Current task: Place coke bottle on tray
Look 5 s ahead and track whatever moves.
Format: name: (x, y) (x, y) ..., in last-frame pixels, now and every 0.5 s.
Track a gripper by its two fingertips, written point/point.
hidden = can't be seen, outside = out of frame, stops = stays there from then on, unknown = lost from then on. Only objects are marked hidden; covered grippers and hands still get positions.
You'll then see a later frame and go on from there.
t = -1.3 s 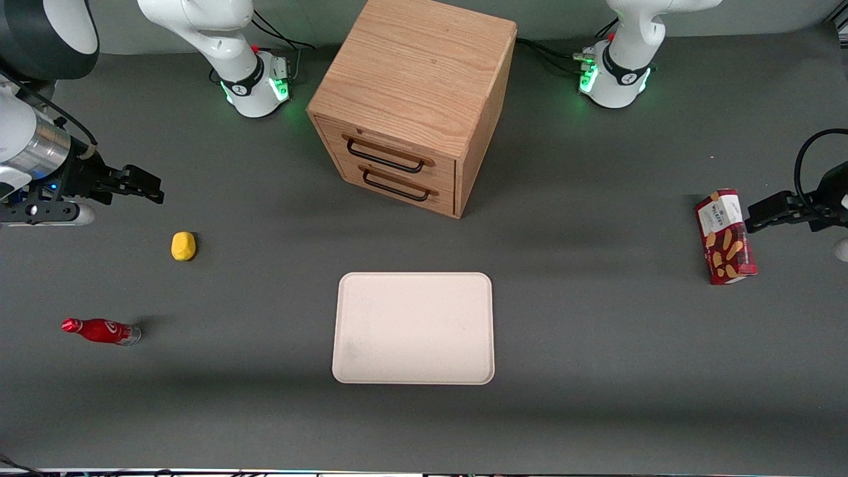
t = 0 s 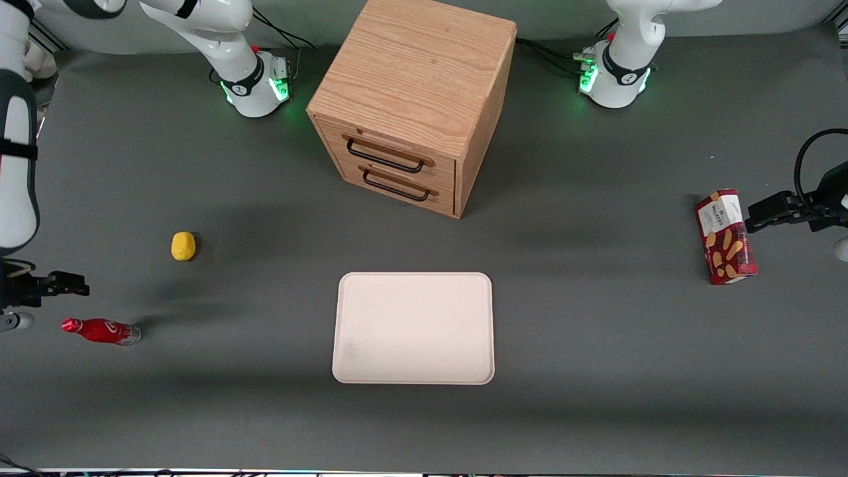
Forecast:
red coke bottle: (105, 331) (105, 331) (105, 331) (105, 331) (105, 331) (106, 331) (105, 324) (118, 304) (173, 292) (255, 311) (312, 333)
gripper: (42, 301)/(87, 291) (49, 326)/(91, 315) (57, 333)/(98, 322) (59, 334)/(99, 323) (69, 333)/(96, 326) (77, 332)/(92, 328) (75, 327)/(90, 322) (71, 300)/(87, 295) (139, 291)/(157, 286) (234, 301)/(252, 296) (303, 330)/(319, 325)

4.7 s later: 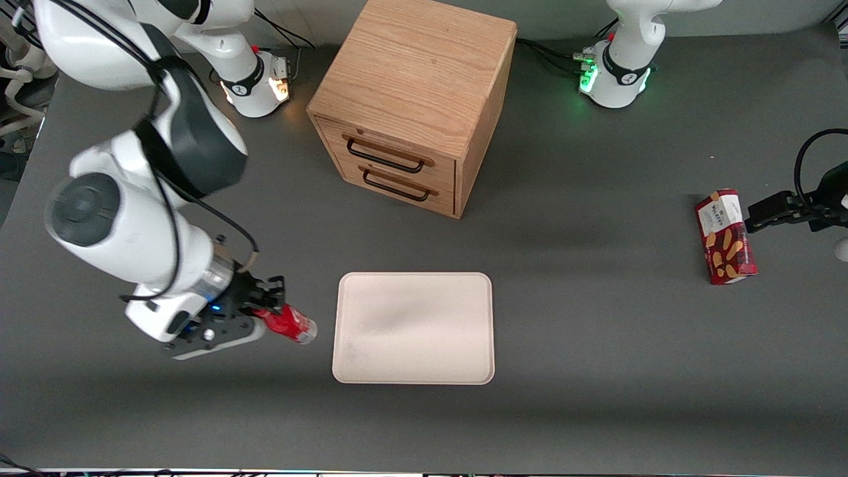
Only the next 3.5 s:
red coke bottle: (285, 322) (329, 340) (348, 348) stops
gripper: (262, 316)/(279, 312) (314, 337)/(330, 332) (331, 344)/(346, 339) (332, 342)/(347, 338) (320, 346)/(359, 335) (285, 339)/(330, 333) (187, 275)/(236, 275) (131, 191)/(178, 194)

